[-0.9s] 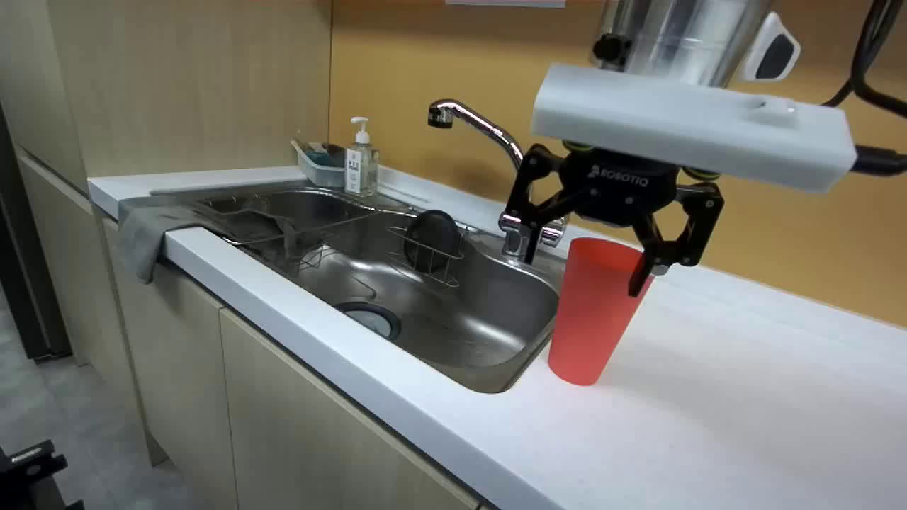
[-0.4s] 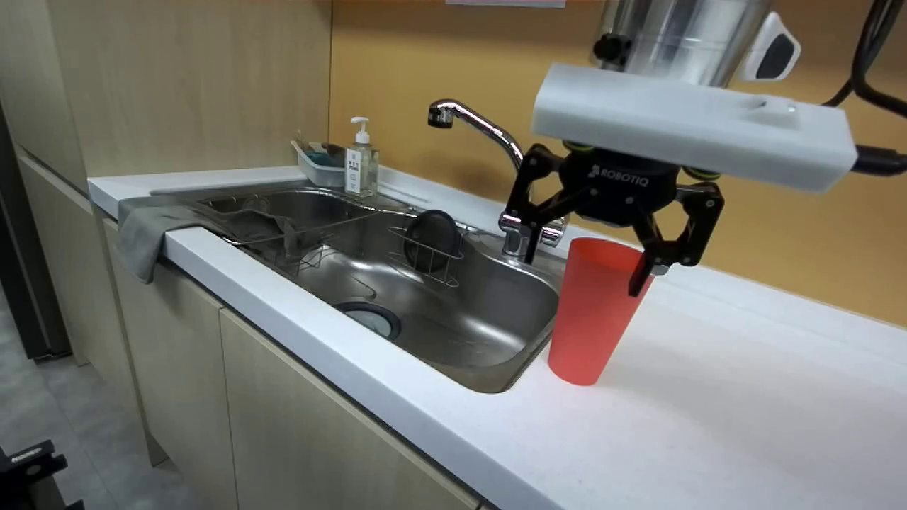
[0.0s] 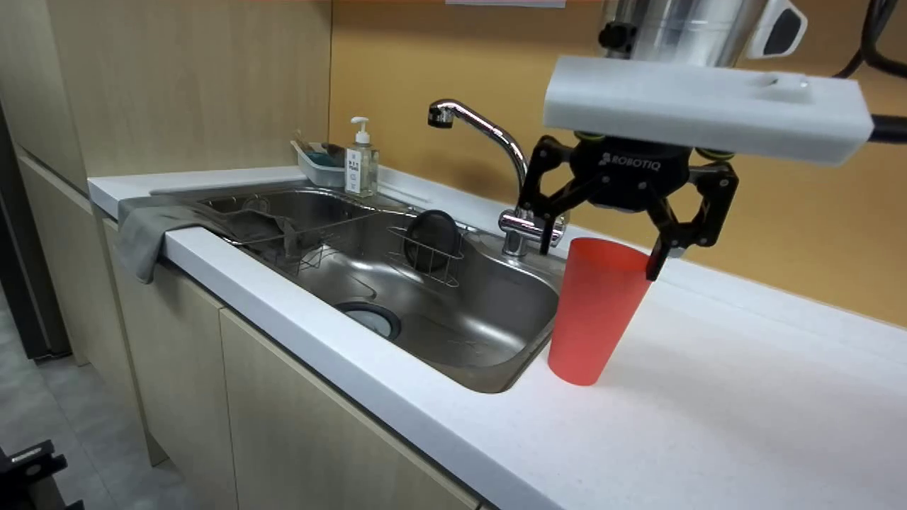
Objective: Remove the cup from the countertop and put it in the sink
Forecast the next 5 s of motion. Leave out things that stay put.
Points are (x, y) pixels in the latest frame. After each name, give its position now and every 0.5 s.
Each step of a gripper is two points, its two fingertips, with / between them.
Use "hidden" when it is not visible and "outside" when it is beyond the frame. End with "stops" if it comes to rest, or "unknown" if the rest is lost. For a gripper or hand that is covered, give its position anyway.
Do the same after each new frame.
red plastic cup: (597, 309) (597, 309) (597, 309) (597, 309) (597, 309) (597, 309) (599, 296) (555, 281) (479, 268) (424, 274) (417, 282)
gripper: (646, 276)/(548, 254) (652, 213)/(554, 204) (608, 191)/(517, 182) (604, 224)/(520, 217) (612, 253)/(529, 244) (600, 273)/(547, 268) (582, 264)/(573, 264) (542, 220)/(540, 220) (447, 214)/(445, 214) (398, 247)/(397, 247) (392, 257)/(390, 257)

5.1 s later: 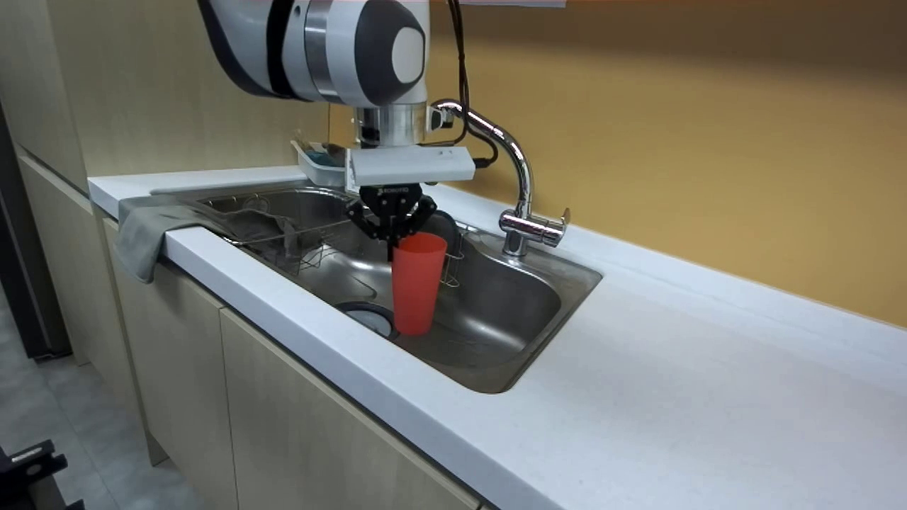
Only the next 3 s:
red plastic cup: (417, 282) (427, 290) (427, 300) (429, 310) (431, 318) (434, 321) (436, 325)
gripper: (392, 258)/(391, 258) (403, 267)/(401, 267) (404, 277)/(403, 277) (407, 291)/(406, 291) (408, 303)/(407, 303) (412, 307)/(411, 307) (418, 307)/(413, 307)

